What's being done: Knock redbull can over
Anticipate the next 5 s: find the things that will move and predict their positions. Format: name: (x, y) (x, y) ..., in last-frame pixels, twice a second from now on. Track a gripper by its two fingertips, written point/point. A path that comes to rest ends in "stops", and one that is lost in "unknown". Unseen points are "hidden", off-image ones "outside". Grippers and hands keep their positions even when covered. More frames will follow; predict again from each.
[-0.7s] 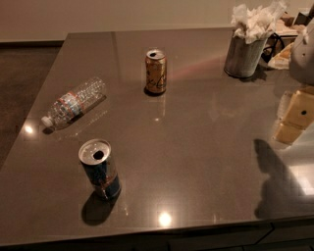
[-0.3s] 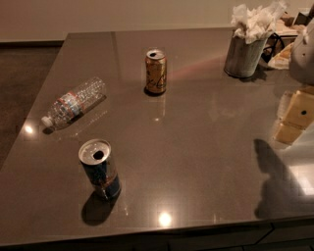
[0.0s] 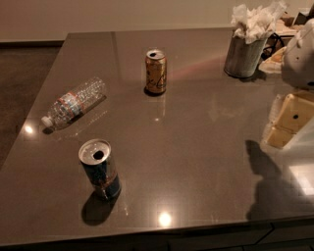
blue and silver Red Bull can: (100, 169) (100, 169) (100, 169) (100, 169) (100, 169) (100, 169) (100, 169) (103, 168) (112, 163) (143, 150) (169, 143)
robot gripper with yellow fingers: (268, 150)/(260, 68) (233, 166)/(225, 80) (195, 182)/(190, 92) (156, 197)/(156, 104) (123, 211)/(130, 115) (101, 218)/(114, 120) (87, 206)/(101, 132) (84, 187)/(96, 142) (95, 172)/(104, 137) (127, 158)/(133, 126) (154, 153)/(157, 123)

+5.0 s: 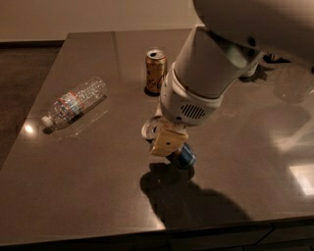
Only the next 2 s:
blue and silver Red Bull can: (169, 143) (177, 142) (178, 145) (177, 148) (175, 152)
robot gripper with yellow fingers: (154, 153)/(157, 123) (164, 155)/(165, 126) (165, 164)/(166, 126) (163, 176)/(163, 124) (161, 188)/(159, 123)

